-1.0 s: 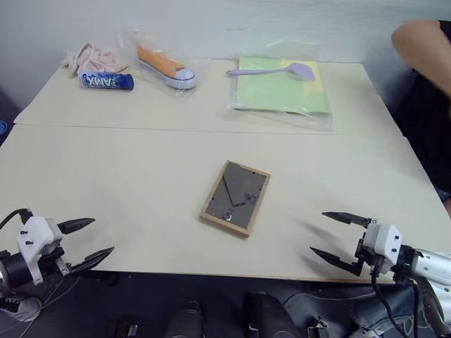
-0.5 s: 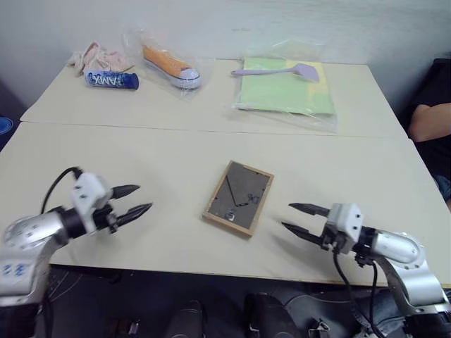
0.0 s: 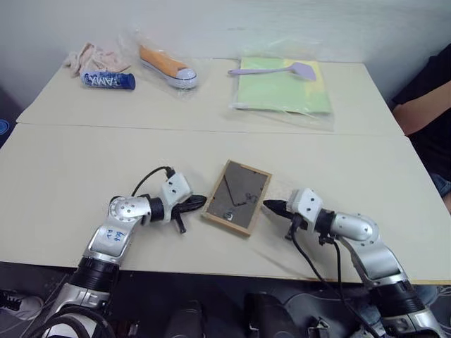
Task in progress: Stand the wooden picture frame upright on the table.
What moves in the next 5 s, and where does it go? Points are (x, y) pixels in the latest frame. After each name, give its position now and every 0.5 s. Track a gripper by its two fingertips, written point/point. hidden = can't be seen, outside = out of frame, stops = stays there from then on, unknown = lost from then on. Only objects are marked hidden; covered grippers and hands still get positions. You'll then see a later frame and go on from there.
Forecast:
wooden picture frame: (236, 197) (237, 198) (241, 197) (243, 195) (244, 190) (240, 177) (241, 177) (228, 200) (237, 196) (246, 185) (254, 173)
left gripper: (207, 198)/(206, 201) (206, 207)/(207, 210) (219, 208)/(222, 207) (232, 208)/(236, 205) (228, 202)/(231, 202) (218, 191)/(223, 200) (219, 192)/(224, 200) (207, 211)/(211, 208) (215, 206)/(219, 203) (197, 197)/(204, 204) (178, 189)/(189, 206)
right gripper: (263, 201)/(263, 204) (266, 202)/(266, 204) (267, 210)/(267, 213) (266, 215)/(266, 218) (267, 200)/(264, 211) (248, 161)/(240, 190) (251, 175)/(240, 214) (285, 161)/(277, 203) (254, 177)/(252, 204) (257, 178)/(254, 197) (261, 179)/(256, 191)

